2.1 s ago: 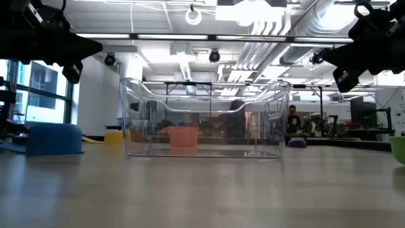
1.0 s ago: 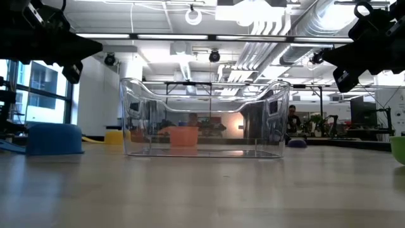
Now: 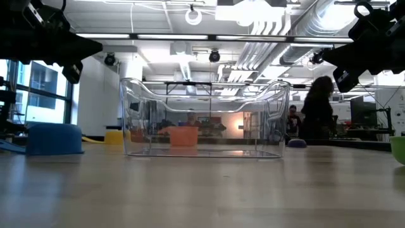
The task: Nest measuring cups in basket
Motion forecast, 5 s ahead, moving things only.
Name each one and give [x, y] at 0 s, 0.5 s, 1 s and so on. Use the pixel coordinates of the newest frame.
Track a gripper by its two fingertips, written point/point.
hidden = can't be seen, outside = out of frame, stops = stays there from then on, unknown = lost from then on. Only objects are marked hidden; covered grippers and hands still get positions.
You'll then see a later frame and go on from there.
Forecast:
robot's left gripper: [102, 48]/[102, 48] [102, 48]/[102, 48] [102, 48]/[102, 48] [102, 48]/[102, 48] [102, 48]/[102, 48] [101, 24]/[101, 24] [117, 10]/outside [123, 32]/[129, 17] [126, 32]/[133, 16] stops
robot's right gripper: [323, 59]/[323, 59] [323, 59]/[323, 59] [323, 59]/[323, 59] [320, 10]/[320, 11] outside/[277, 19] outside/[249, 16] outside/[248, 9] [271, 8]/[280, 27] [281, 16]/[289, 33] [255, 28]/[268, 46] [206, 88]/[222, 99]

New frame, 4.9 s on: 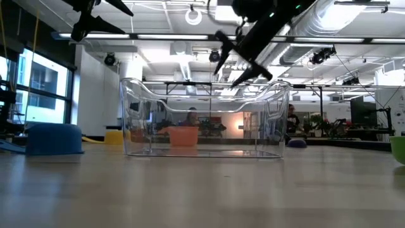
orange measuring cup: [182, 136] [182, 136] [183, 135] [185, 132] [260, 109] [322, 101] [331, 120] [336, 132] [339, 138] stops
robot's right gripper: [213, 77]/[228, 89] [187, 115]/[204, 125] [187, 130]/[200, 137] [200, 128]/[201, 128] [270, 92]/[271, 92] [344, 96]/[345, 96] [328, 110]/[328, 111] [335, 122]/[335, 125] [328, 80]/[328, 91] outside/[327, 14] outside/[378, 86]

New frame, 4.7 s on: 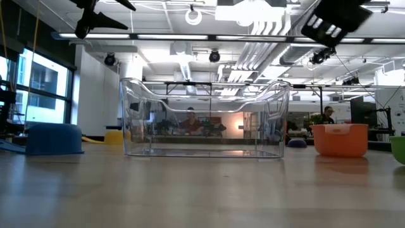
red measuring cup: hidden hidden hidden hidden hidden hidden hidden hidden hidden [302, 43] [317, 69]
robot's right gripper: outside/[361, 25] outside/[379, 139] outside outside outside outside [347, 26]/[347, 26] outside outside [299, 12]/[299, 12] [308, 54]/[308, 54]

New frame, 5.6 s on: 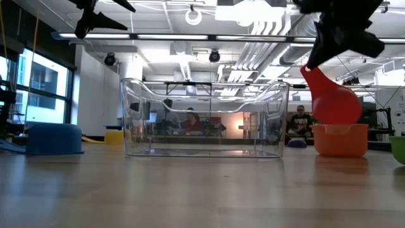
orange measuring cup: [340, 140] [345, 126] [346, 129] [330, 137] [327, 139] [327, 139] [327, 139] [326, 139] [292, 94] [213, 78] [153, 105]
red measuring cup: [333, 101] [339, 111] [348, 112] [332, 129] [328, 134] [328, 134] [328, 134] [327, 134] [292, 91] [213, 75] [154, 102]
robot's left gripper: [128, 29]/[135, 13] [128, 29]/[135, 13] [128, 29]/[135, 14] [128, 29]/[135, 14] [129, 31]/[137, 16] [135, 40]/[143, 26] [135, 30]/[143, 14] [134, 15]/outside outside stops
robot's right gripper: [310, 69]/[310, 69] [314, 78]/[314, 78] [312, 82]/[309, 74] [315, 84]/[310, 74] [333, 77]/[348, 86] [336, 111]/[353, 118] [329, 127]/[341, 130] [329, 131]/[331, 131] [295, 83]/[296, 83] [218, 73]/[218, 73] [154, 100]/[154, 100]

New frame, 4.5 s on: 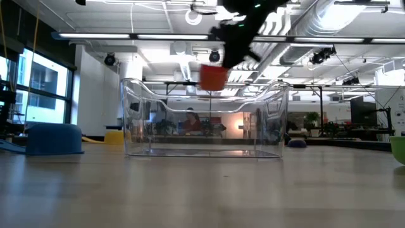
orange measuring cup: [213, 78] [153, 105] [129, 127] [129, 135] stops
red measuring cup: [213, 75] [154, 102] [130, 124] [129, 132] stops
robot's left gripper: outside outside outside outside outside outside [65, 72]/[75, 59] [8, 96]/[26, 93] [12, 116]/[18, 122] [18, 129]/[18, 130] [9, 138]/[9, 138]
robot's right gripper: [218, 73]/[218, 73] [154, 100]/[154, 100] [141, 121]/[143, 122] [139, 120]/[147, 123] [165, 97]/[174, 101] [204, 74]/[208, 77] [243, 65]/[248, 72] [252, 70]/[257, 77] stops

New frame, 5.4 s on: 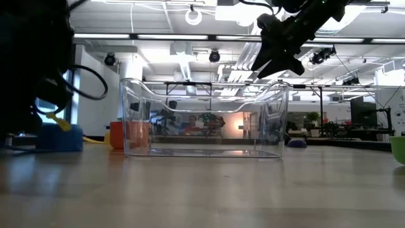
blue measuring cup: [54, 139] [52, 139] [52, 139] [52, 139] [55, 128] [62, 101] [84, 63] [141, 33] [140, 58] [135, 77] [132, 89]
robot's left gripper: outside [5, 98]/[5, 98] outside [18, 141]/[3, 152] [29, 147]/[24, 154] [25, 96]/[25, 96] [73, 20]/[73, 20] outside [123, 32]/[123, 32] [110, 48]/[110, 48] [110, 66]/[110, 66]

